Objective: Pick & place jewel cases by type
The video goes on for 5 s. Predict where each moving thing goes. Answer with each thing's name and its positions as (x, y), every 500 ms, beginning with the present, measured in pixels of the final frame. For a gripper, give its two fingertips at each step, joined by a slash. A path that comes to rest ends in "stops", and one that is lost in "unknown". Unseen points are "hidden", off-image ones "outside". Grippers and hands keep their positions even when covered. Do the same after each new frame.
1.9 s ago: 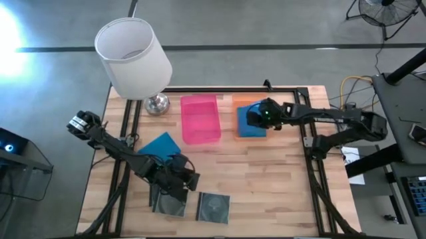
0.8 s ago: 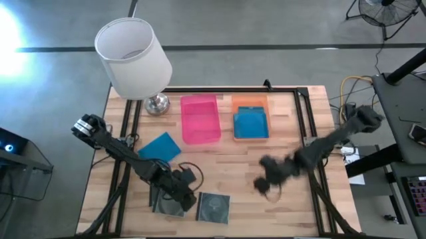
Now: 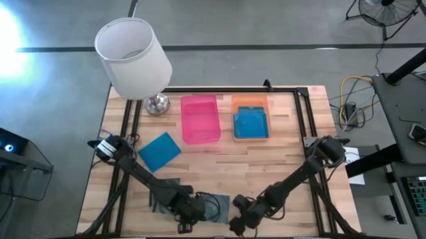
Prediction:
black CD jewel case: (214, 208) (214, 208) (214, 208) (213, 207) (210, 206) (206, 205) (204, 203) (207, 202) (212, 201) (212, 201) (209, 196)
robot's left gripper: (192, 212)/(192, 218) (193, 211)/(193, 218) (198, 214)/(197, 220) (199, 214)/(198, 220) (199, 213)/(199, 220) (200, 213)/(199, 220) (200, 213)/(200, 219) (201, 210)/(201, 217) (203, 205)/(203, 212) stops
robot's right gripper: (230, 230)/(238, 222) (223, 216)/(233, 215) (219, 212)/(229, 211) (220, 213)/(229, 210) (218, 214)/(226, 209) (211, 213)/(216, 206) (207, 211)/(213, 204) (207, 215)/(213, 210) (209, 213)/(215, 208) (212, 211)/(217, 208) (214, 210)/(216, 209)

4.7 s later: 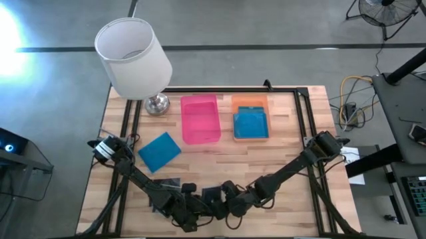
black CD jewel case: (212, 201) (208, 193) (203, 185) (197, 151) (195, 121) (196, 120) (198, 127) stops
robot's left gripper: (203, 205)/(203, 212) (200, 204)/(201, 211) (191, 196)/(192, 203) (177, 191)/(179, 198) (174, 191)/(177, 198) (170, 192)/(173, 198) (168, 190)/(171, 196) (153, 198)/(157, 203) (149, 198)/(153, 202) (152, 204)/(156, 208) (154, 202)/(158, 206)
robot's right gripper: (213, 210)/(216, 209) (215, 209)/(216, 209) (211, 197)/(212, 196) (203, 153)/(205, 153) (203, 113)/(205, 114) (198, 121)/(200, 122) (213, 130)/(222, 127) (197, 192)/(206, 189) (181, 205)/(190, 204) (175, 202)/(184, 200) (176, 203)/(185, 199)

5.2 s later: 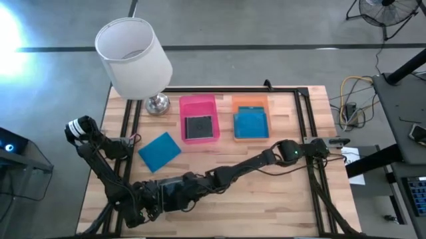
black CD jewel case: (172, 197) (170, 195) (171, 181) (189, 143) (199, 122) (200, 125) (202, 127) stops
black CD jewel case: (170, 191) (170, 190) (175, 183) stops
robot's left gripper: (156, 201)/(160, 205) (157, 200)/(161, 205) (157, 191)/(161, 195) (159, 184)/(163, 189) (162, 179)/(166, 184) (162, 179)/(166, 183) (163, 176)/(167, 181) (155, 187)/(160, 191) (157, 192)/(161, 194) (156, 195)/(160, 197) (162, 199)/(166, 201)
robot's right gripper: (177, 204)/(183, 201) (178, 204)/(180, 203) (179, 189)/(179, 189) (188, 151)/(189, 151) (204, 123)/(205, 124) (202, 131)/(203, 132) (213, 128)/(220, 127) (215, 160)/(223, 156) (192, 184)/(200, 181) (188, 183)/(196, 180) (187, 164)/(194, 160)

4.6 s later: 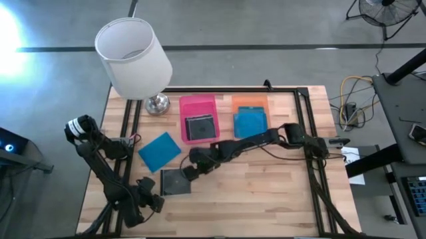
black CD jewel case: (176, 182) (177, 182) (178, 183) (180, 183) (180, 187) (180, 190) (177, 193) (174, 196) (174, 196) (178, 196) (178, 196)
robot's left gripper: (157, 199)/(161, 201) (162, 198)/(167, 200) (161, 196)/(166, 198) (160, 192)/(165, 194) (163, 193)/(168, 195) (164, 194)/(169, 197) (165, 194)/(169, 196) (165, 194)/(169, 196) (165, 194)/(170, 196) stops
robot's right gripper: (189, 178)/(197, 174) (187, 164)/(194, 160) (181, 169)/(187, 164) (185, 178)/(190, 173) (191, 186)/(197, 181) (190, 191)/(194, 186) (184, 195)/(188, 190) (176, 202)/(179, 197) (174, 199)/(178, 194) (176, 197)/(182, 193) (178, 196)/(181, 194)

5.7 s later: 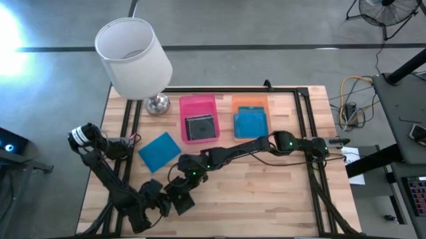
black CD jewel case: (180, 197) (177, 183) (189, 124) (198, 124) (200, 125) stops
blue plastic disc case: (160, 152) (160, 152) (160, 152) (160, 152) (160, 152) (160, 152) (161, 152) (164, 155) (176, 169) (188, 182) (190, 187)
robot's left gripper: (170, 196)/(174, 199) (165, 198)/(168, 202) (164, 195)/(167, 199) (164, 194)/(167, 198) (165, 191)/(168, 195) (156, 156)/(161, 159) (149, 136)/(154, 138) (162, 147)/(162, 147) (184, 163)/(184, 163) (177, 165)/(180, 168) (175, 176)/(179, 179)
robot's right gripper: (181, 195)/(182, 194) (180, 181)/(181, 181) (191, 124)/(191, 124) (199, 122)/(200, 122) (203, 120)/(211, 120) (217, 148)/(226, 141) (207, 183)/(214, 177) (206, 182)/(213, 177) (212, 189)/(219, 183) (206, 197)/(215, 193) (201, 195)/(212, 194)

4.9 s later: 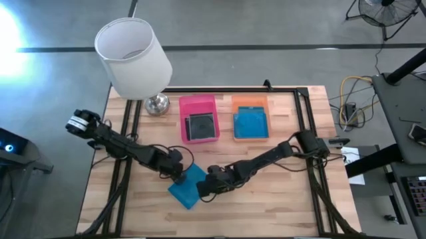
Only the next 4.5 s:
blue plastic disc case: (190, 186) (189, 193) (196, 195) (198, 200) (221, 166) (253, 120) stops
robot's left gripper: (175, 173)/(179, 176) (180, 185)/(183, 189) (182, 187)/(185, 190) (183, 185)/(186, 188) (177, 190)/(178, 194) (178, 184)/(179, 188) (179, 180)/(181, 183) (189, 186)/(184, 191) (178, 150)/(175, 157) (161, 140)/(159, 145)
robot's right gripper: (202, 196)/(213, 193) (195, 193)/(204, 190) (186, 188)/(193, 182) (196, 194)/(202, 191) (228, 156)/(229, 156) (254, 111)/(261, 111) (250, 149)/(257, 144) (240, 180)/(238, 170) (264, 161)/(257, 151) (271, 146)/(267, 137)

